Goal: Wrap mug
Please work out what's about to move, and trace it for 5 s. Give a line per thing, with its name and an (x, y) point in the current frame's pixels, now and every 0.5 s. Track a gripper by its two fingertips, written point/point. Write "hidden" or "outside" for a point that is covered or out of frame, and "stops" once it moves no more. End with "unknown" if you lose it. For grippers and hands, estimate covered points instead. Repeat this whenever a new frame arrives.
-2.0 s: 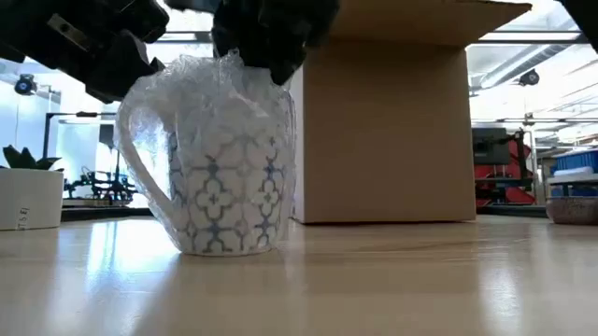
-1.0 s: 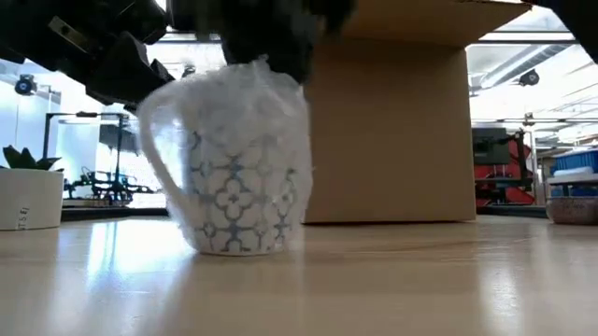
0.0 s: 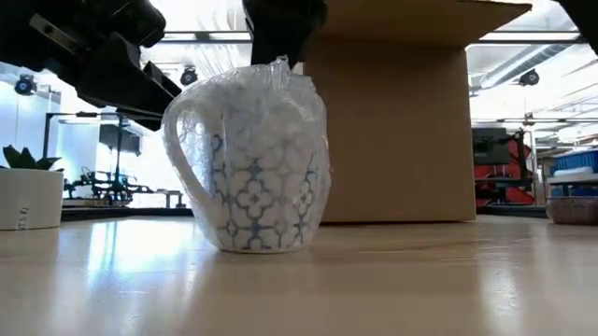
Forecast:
white mug with blue pattern: (250, 166) (247, 163) (250, 166) (258, 163) (260, 162) (262, 162) (266, 162) (269, 162) (270, 162) stops
clear bubble wrap: (249, 156) (244, 154) (248, 156) (257, 152) (259, 151) (261, 152) (265, 152) (268, 153) (269, 154) stops
left gripper: (191, 121)/(185, 136) (194, 182)/(198, 178) (205, 173)/(211, 169) (210, 173)/(215, 169) (212, 175)/(217, 171) (213, 175)/(217, 172) (213, 176)/(218, 172) stops
right gripper: (277, 86)/(264, 82) (272, 110)/(260, 106) (284, 123)/(269, 119) (288, 113)/(273, 109) (279, 82)/(266, 78) (279, 105)/(265, 100) (286, 109)/(272, 105) (295, 102)/(280, 98) (302, 127)/(286, 122) (314, 113)/(299, 107) (326, 99)/(311, 91)

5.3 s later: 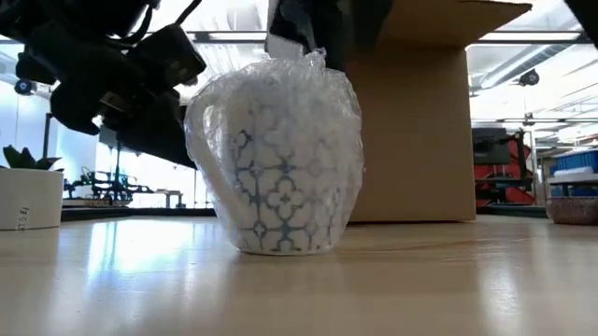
white mug with blue pattern: (276, 162) (276, 163) (273, 162) (258, 124) (241, 0) hidden hidden hidden hidden hidden hidden
clear bubble wrap: (275, 153) (275, 154) (272, 157) (257, 119) (241, 0) hidden hidden hidden hidden hidden hidden
brown cardboard box: (384, 114) (384, 114) (384, 114) (384, 114) (384, 113) (389, 110) (403, 115) (403, 113) (381, 113) (354, 112) (338, 111)
left gripper: (219, 175)/(221, 172) (223, 171)/(226, 167) (223, 172)/(226, 168) (220, 175)/(223, 171) (219, 178)/(223, 173) (219, 178)/(223, 172) (220, 177)/(224, 171) (220, 176)/(225, 170) (223, 167)/(227, 162) (225, 157)/(230, 152) (239, 121)/(244, 115)
right gripper: (334, 91)/(319, 82) (316, 83)/(280, 78) (319, 115)/(266, 98) (306, 101)/(264, 88) outside outside outside outside outside outside outside

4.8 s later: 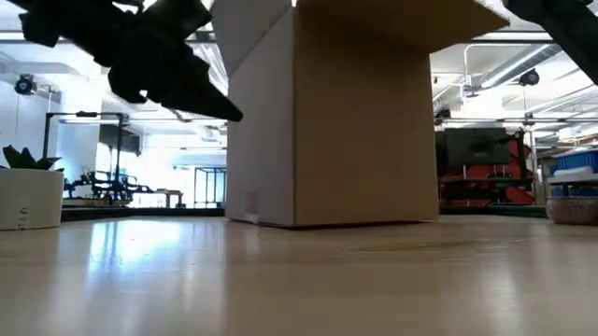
brown cardboard box: (335, 111) (342, 111) (351, 111) (358, 111) (358, 111) (358, 111) (355, 111) (342, 110) (330, 110) stops
left gripper: (238, 121)/(243, 116) (240, 120)/(245, 115) (240, 121)/(245, 116) (240, 122)/(245, 117) (240, 122)/(245, 117) (251, 92)/(256, 86) (255, 72)/(260, 65) outside outside outside outside
right gripper: outside outside outside outside outside outside outside outside (427, 63)/(423, 59) (432, 65)/(428, 60) (424, 46)/(420, 41)

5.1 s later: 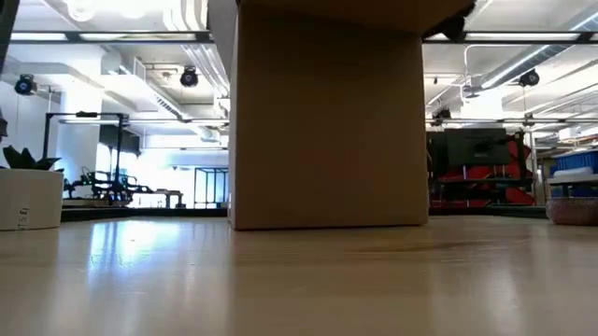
brown cardboard box: (327, 110) (317, 110) (313, 110) (310, 110) (306, 110) (305, 108) (301, 107) (296, 109) (297, 111) (299, 113) (299, 117)
left gripper: outside outside outside outside outside outside outside outside (249, 19)/(252, 13) (252, 18)/(255, 12) (268, 24)/(268, 20)
right gripper: (421, 41)/(418, 36) (409, 58)/(406, 53) (406, 58)/(402, 54) (403, 58)/(399, 54) (400, 59)/(396, 54) (392, 50)/(389, 46) (392, 52)/(389, 48) (394, 37)/(389, 27) (382, 22)/(378, 16) (376, 33)/(372, 27) outside

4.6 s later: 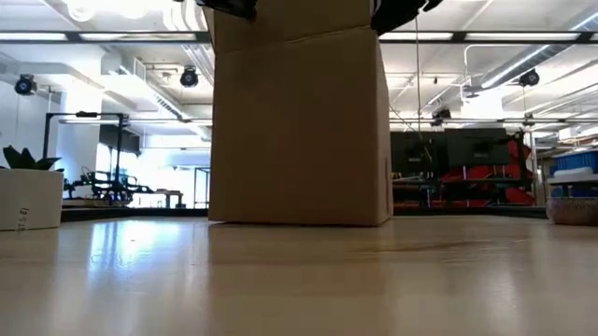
brown cardboard box: (299, 113) (299, 118) (300, 122) (300, 127) (306, 127) (313, 127) (318, 127) (322, 129) (306, 124) (274, 115) (274, 115)
left gripper: (253, 18)/(256, 12) (271, 25)/(272, 22) (289, 33)/(287, 32) (307, 40)/(303, 42) (282, 31)/(280, 31) (257, 22)/(258, 20) (249, 19)/(253, 15) (277, 39)/(281, 34) (276, 47)/(281, 41) (270, 45)/(275, 39) outside
right gripper: (375, 36)/(371, 30) outside outside outside outside outside (379, 40)/(374, 35) (398, 35)/(394, 30) (399, 57)/(395, 53) (379, 100)/(376, 96) (429, 62)/(405, 41)

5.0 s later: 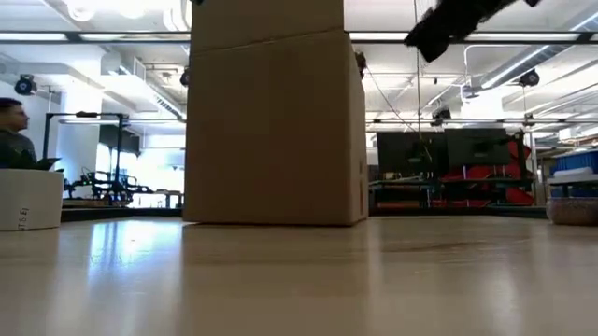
left gripper: outside outside outside (187, 64)/(135, 101) (173, 75)/(127, 116) (163, 83)/(123, 127) (152, 81)/(109, 132) (152, 93)/(108, 139) (154, 109)/(110, 146) (154, 121)/(108, 152) (154, 127)/(107, 155)
right gripper: (429, 62)/(405, 41) (482, 66)/(462, 24) (489, 90)/(468, 47) (494, 117)/(472, 71) (493, 117)/(479, 71) (491, 108)/(488, 63) stops

